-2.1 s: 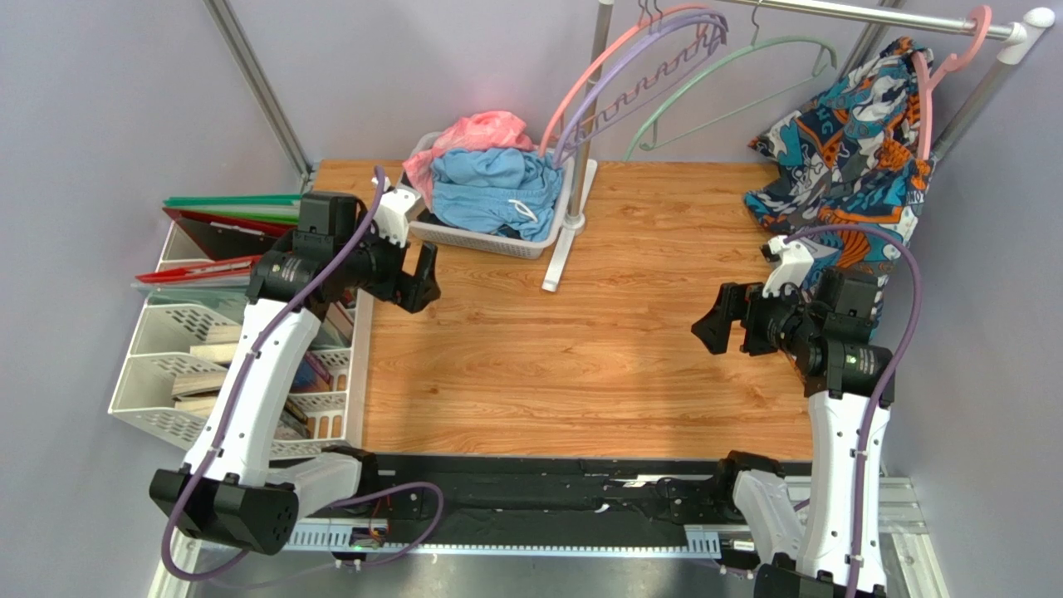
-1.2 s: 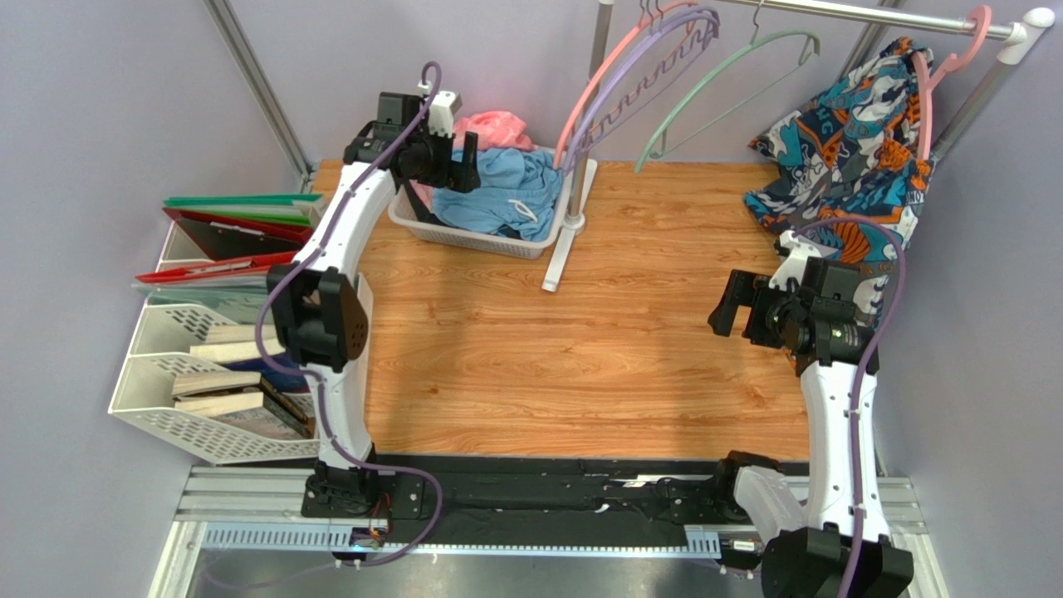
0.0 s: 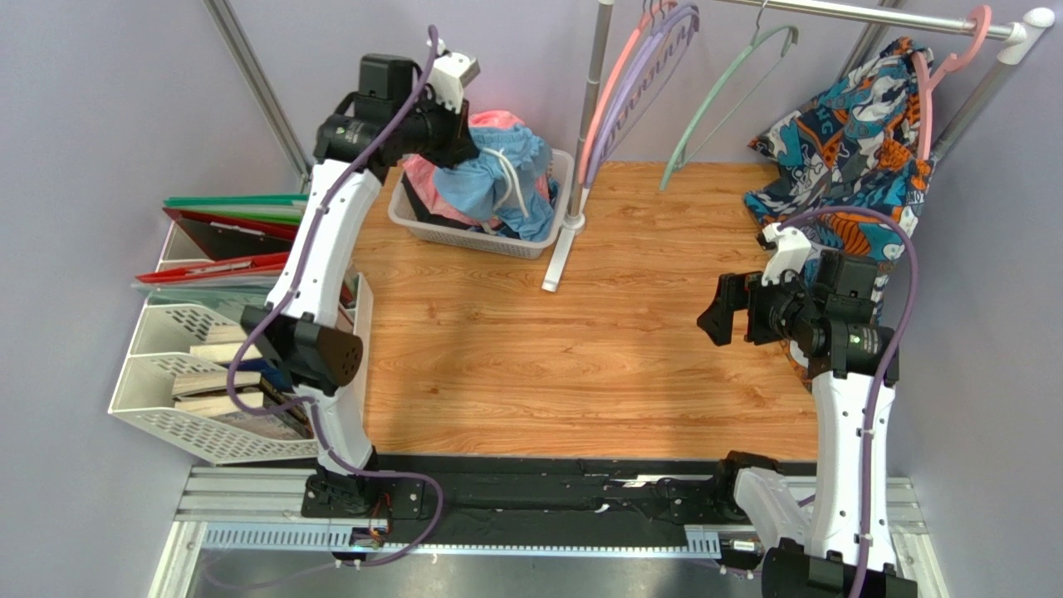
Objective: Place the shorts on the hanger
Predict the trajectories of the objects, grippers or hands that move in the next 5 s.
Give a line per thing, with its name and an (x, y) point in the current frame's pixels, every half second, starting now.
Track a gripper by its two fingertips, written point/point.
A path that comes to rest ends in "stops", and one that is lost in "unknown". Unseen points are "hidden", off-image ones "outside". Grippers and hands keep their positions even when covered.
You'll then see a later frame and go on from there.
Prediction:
light blue shorts: (497, 179) (525, 203) (548, 252) (578, 234) (560, 293) (541, 343) (536, 357) (536, 357) (535, 358) (535, 352) (540, 303)
green hanger: (731, 91) (730, 93) (733, 95) (734, 97) (739, 98) (742, 98) (743, 100) (747, 100) stops
robot's left gripper: (478, 150)/(478, 150) (512, 181)/(512, 181) (542, 231)/(542, 231) (544, 187)/(544, 187) (556, 271)/(556, 271) (485, 326)/(490, 365) (475, 336)/(478, 362) (467, 325)/(474, 349) (463, 341)/(470, 363) (468, 348)/(468, 348) (448, 237)/(448, 237)
robot's right gripper: (700, 320)/(748, 312) (693, 323)/(738, 306) (690, 331)/(732, 314) (689, 332)/(732, 316) (687, 333)/(729, 316) (674, 383)/(706, 347) (634, 395)/(641, 355) (593, 389)/(594, 364) (590, 392)/(591, 371) (596, 370)/(596, 369) (646, 253)/(647, 251)

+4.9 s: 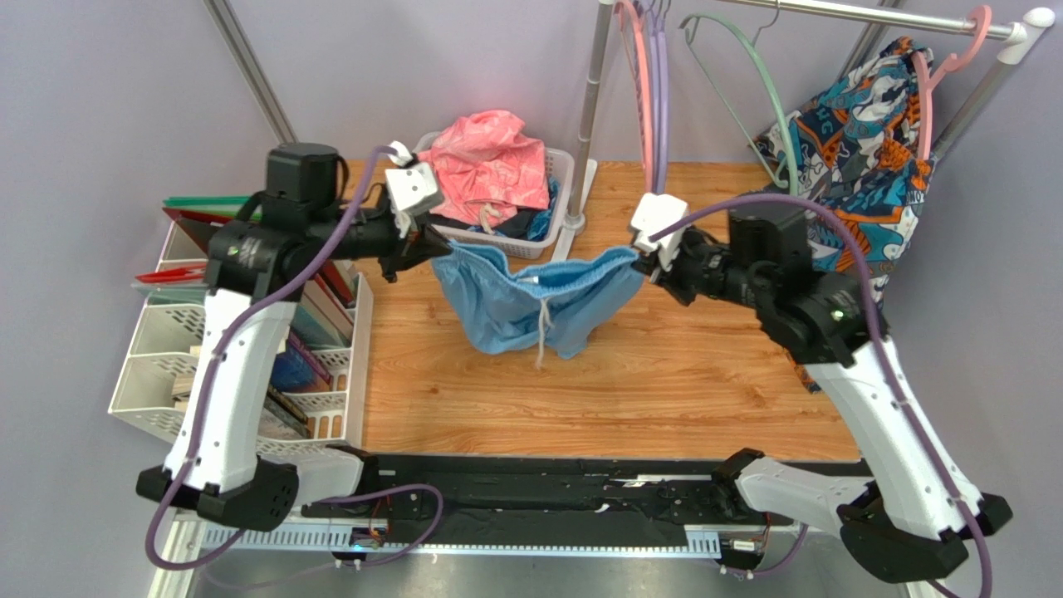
light blue shorts: (538, 301) (555, 314) (549, 389) stops
green hanger: (752, 96) (755, 95) (759, 93) (760, 93) (759, 93) (758, 93) (750, 93) (747, 93) (750, 88) (752, 113) (735, 210)
robot's left gripper: (452, 247)/(452, 247) (442, 227)/(442, 227) (475, 342)/(475, 342) (466, 362)/(470, 403) (462, 282)/(480, 338) (480, 286)/(495, 340) (477, 288)/(493, 344) (478, 289)/(494, 344) (482, 290)/(497, 342) (484, 290)/(499, 342) (482, 311)/(503, 352)
robot's right gripper: (635, 264)/(636, 262) (680, 240)/(682, 239) (644, 338)/(645, 337) (644, 411)/(652, 360) (684, 332)/(727, 275) (735, 176)/(806, 150) (758, 138)/(823, 126) (745, 169)/(785, 161) (756, 174)/(761, 173) (767, 189)/(772, 189) (775, 332)/(780, 330)

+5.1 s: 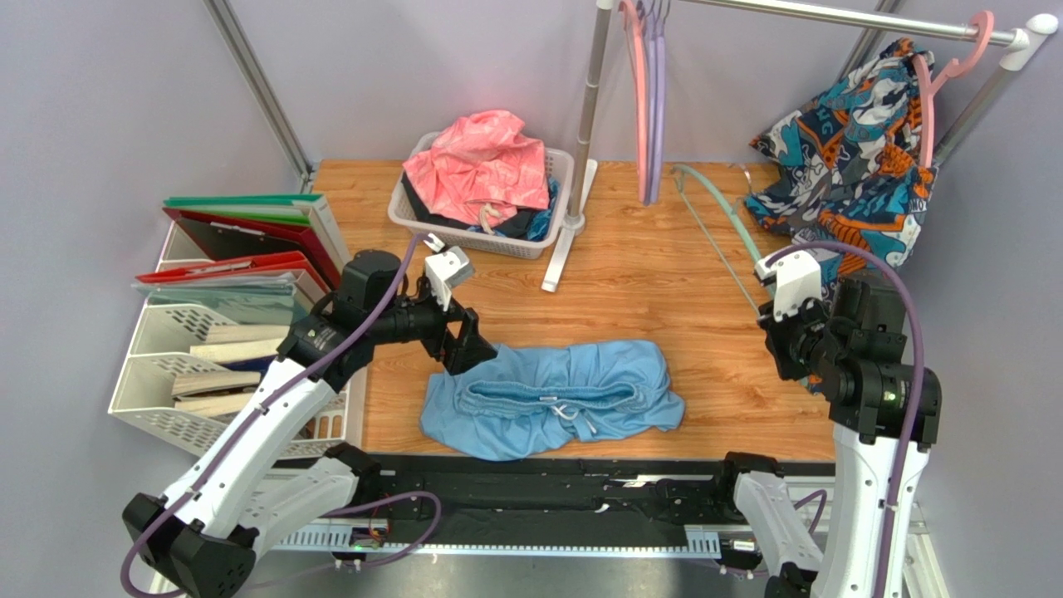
green hanger: (731, 236) (652, 298) (570, 343) (569, 354) (578, 355) (588, 359) (604, 371) (620, 381) (623, 372) (613, 370) (603, 368)
robot's left gripper: (471, 317)/(497, 351) (464, 316)/(489, 357) (472, 314)/(480, 367) (489, 352)/(489, 359) (484, 366)/(484, 368) (489, 372)/(489, 375) (489, 369)/(490, 383) (463, 363)/(464, 385) (467, 383)/(463, 405) (471, 396)/(471, 397) (470, 398)/(470, 398)
robot's right gripper: (771, 344)/(776, 342) (738, 362)/(741, 357) (692, 367)/(692, 362) (677, 379)/(677, 373) (640, 372)/(644, 315) (588, 367)/(586, 324) (578, 356)/(578, 353) (620, 379)/(620, 376) (610, 368)/(610, 366) (599, 365)/(599, 363) (590, 363)/(589, 361)

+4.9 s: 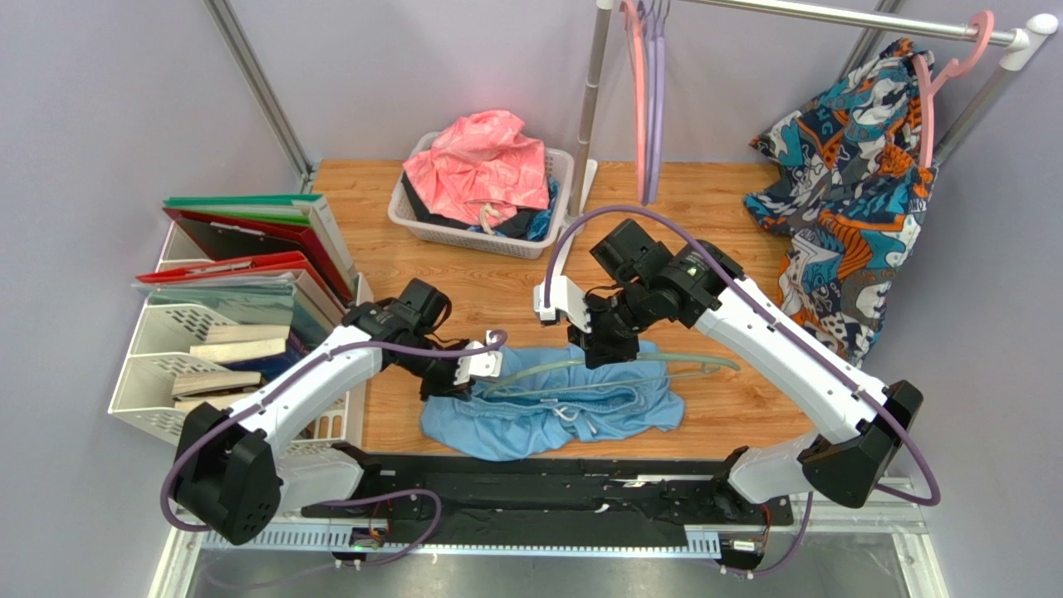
green hanger: (603, 369) (600, 367) (592, 367) (583, 366) (578, 363) (566, 354) (555, 343) (555, 338) (555, 330) stops
robot's left gripper: (470, 399)/(470, 399) (485, 380)/(485, 380) (498, 375)/(498, 375) (482, 357)/(480, 403) (508, 353)/(507, 379) (498, 369)/(498, 371) (494, 364)/(495, 367) (494, 364)/(495, 366) (490, 362)/(491, 364) stops
robot's right gripper: (590, 363)/(589, 361) (584, 360)/(584, 357) (576, 369)/(576, 366) (571, 360)/(571, 358) (570, 363)/(570, 360) (597, 374)/(606, 331) (605, 381)/(624, 346) (605, 376)/(626, 349) (625, 373)/(639, 359) (613, 379)/(620, 370) (634, 368)/(634, 368)

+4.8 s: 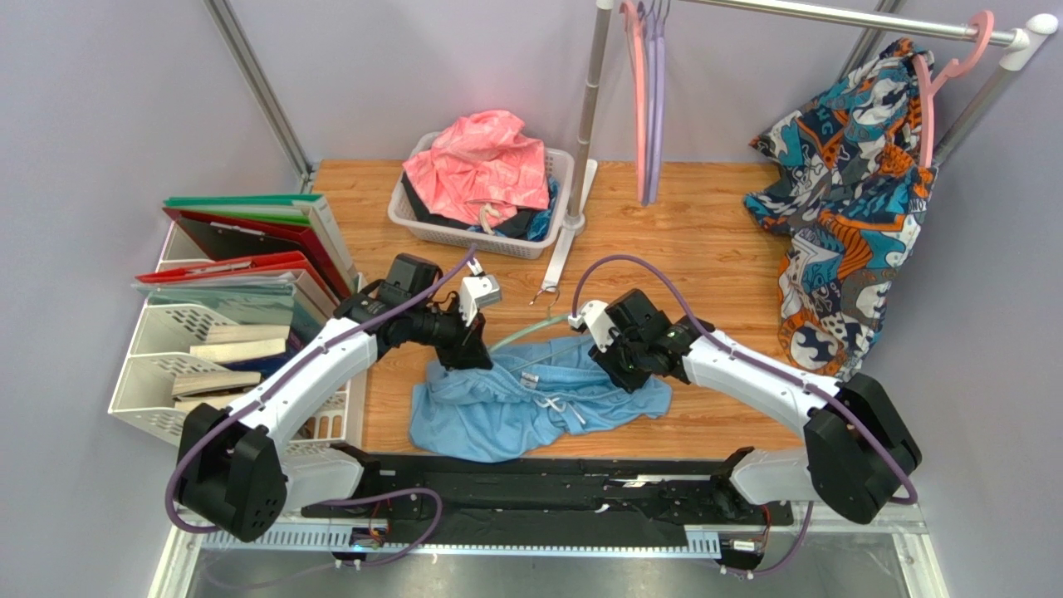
light blue shorts: (531, 395) (535, 389) (536, 389) (537, 387) (538, 387) (537, 391) (536, 393) (535, 396) (550, 393) (576, 382) (638, 367)
green hanger: (555, 334) (552, 316) (551, 335) (553, 344) (565, 341) (563, 350) (563, 359) (562, 366) (578, 361) (607, 340) (679, 318)
robot's left gripper: (490, 361)/(491, 363) (482, 351)/(483, 354) (474, 362)/(474, 365) (471, 359)/(471, 363) (493, 353)/(493, 356) (488, 357)/(488, 361) (487, 362)/(487, 365) (489, 367)/(488, 370) (489, 370)/(488, 373) (493, 307)/(500, 355) (493, 281)/(506, 330)
robot's right gripper: (616, 383)/(621, 376) (655, 344)/(656, 343) (676, 338)/(677, 337) (679, 331)/(680, 331) (673, 322)/(674, 322) (654, 327)/(685, 301) (627, 356)/(636, 316) (596, 378)/(594, 354) (593, 385)/(592, 380) (639, 377)/(640, 374) (713, 363)/(715, 362)

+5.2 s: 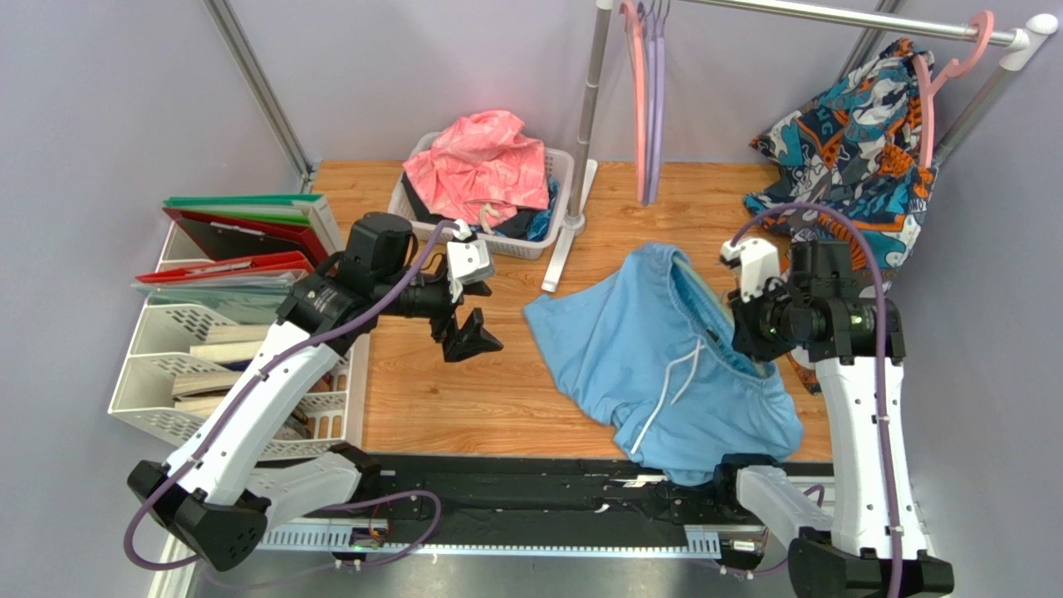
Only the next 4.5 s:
light blue shorts: (664, 360) (779, 234) (814, 190) (812, 177) (811, 168) (817, 175) (822, 201) stops
green hanger: (711, 311) (824, 144) (876, 86) (885, 72) (889, 63) (893, 69) (892, 88) stops
robot's left gripper: (492, 294)/(503, 344) (498, 287)/(508, 339) (495, 301)/(504, 353) (495, 308)/(504, 358) (493, 312)/(502, 362) (492, 317)/(501, 366) (490, 318)/(500, 367) (462, 271)/(486, 304) (435, 294)/(464, 322) unknown
robot's right gripper: (739, 345)/(742, 343) (834, 192)/(838, 192) (872, 131)/(877, 131) (883, 105)/(887, 105) (883, 99)/(887, 99) (887, 98)/(904, 101) (912, 63)/(989, 72) (782, 137)/(844, 133) (685, 304)/(728, 293) unknown

